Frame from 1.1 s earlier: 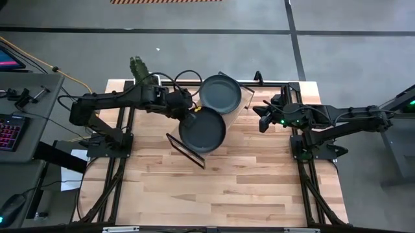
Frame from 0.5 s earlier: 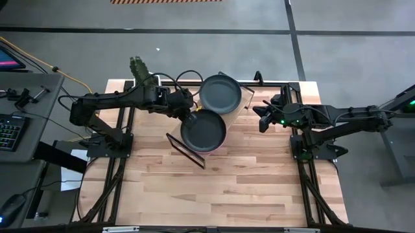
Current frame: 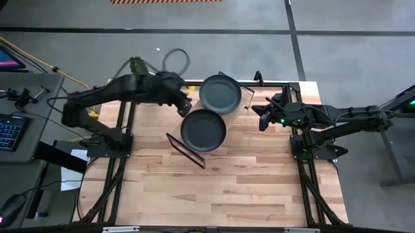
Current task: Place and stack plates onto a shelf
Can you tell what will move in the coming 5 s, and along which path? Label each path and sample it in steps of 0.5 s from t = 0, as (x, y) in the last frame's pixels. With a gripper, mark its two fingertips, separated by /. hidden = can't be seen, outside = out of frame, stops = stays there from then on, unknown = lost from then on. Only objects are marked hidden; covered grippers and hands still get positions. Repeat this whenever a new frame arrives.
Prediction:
robot's left gripper: (187, 97)/(191, 101) (185, 100)/(187, 105) (173, 109)/(173, 109) (164, 115)/(164, 115) (160, 119)/(160, 119) (164, 131)/(164, 131) (164, 135)/(164, 135) stops
robot's right gripper: (252, 107)/(252, 107) (252, 107)/(252, 107) (251, 109)/(251, 109) (250, 114)/(250, 114) (250, 116)/(250, 116) (251, 122)/(251, 122) (267, 131)/(267, 131) (271, 136)/(271, 136) (263, 140)/(263, 140) stops

